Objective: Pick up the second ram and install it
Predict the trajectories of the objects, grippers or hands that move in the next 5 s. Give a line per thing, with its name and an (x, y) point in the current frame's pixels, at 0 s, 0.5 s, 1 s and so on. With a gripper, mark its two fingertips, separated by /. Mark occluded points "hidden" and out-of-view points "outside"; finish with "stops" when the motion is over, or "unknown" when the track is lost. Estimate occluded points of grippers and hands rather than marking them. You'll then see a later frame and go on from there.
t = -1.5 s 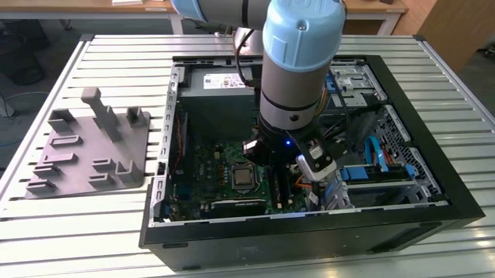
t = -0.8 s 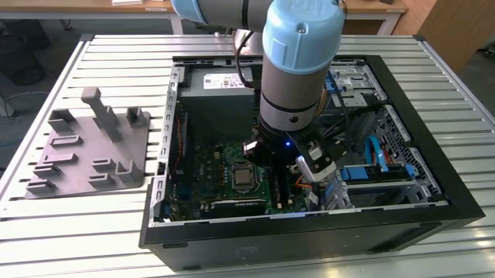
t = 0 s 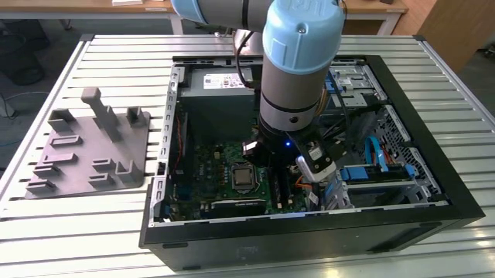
gripper: (278, 174)/(276, 174) (280, 173)/(274, 174) (281, 168)/(275, 168) (282, 161)/(277, 161) (280, 158)/(280, 158) (280, 158)/(280, 158) (280, 158)/(280, 158) (280, 158)/(280, 158) (279, 155)/(279, 155) (277, 149)/(277, 149) (275, 146)/(275, 146)

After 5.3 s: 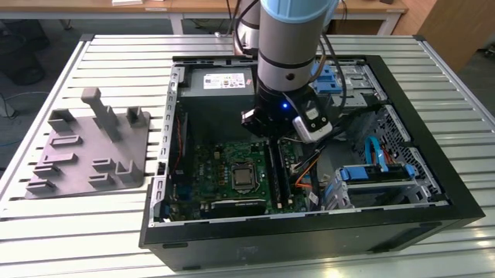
gripper: (275, 147)/(275, 147) (274, 149)/(274, 149) (274, 151)/(274, 151) (274, 151)/(274, 151) (275, 150)/(274, 150) (276, 158)/(276, 158) (277, 166)/(277, 166) (278, 174)/(278, 174) (280, 183)/(280, 183) (281, 189)/(281, 189) (281, 194)/(281, 194)

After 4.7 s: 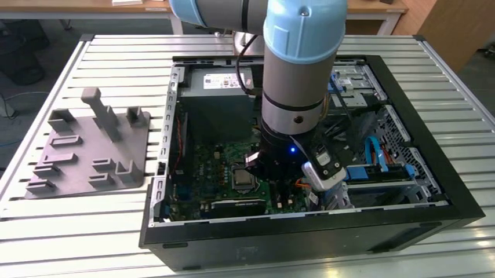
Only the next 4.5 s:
gripper: (281, 191)/(281, 191) (281, 194)/(281, 194) (281, 193)/(281, 193) (282, 191)/(282, 191) (282, 187)/(282, 187) (281, 178)/(281, 178) (279, 169)/(279, 169) (278, 162)/(278, 162) (278, 157)/(277, 157) (278, 156)/(278, 156)

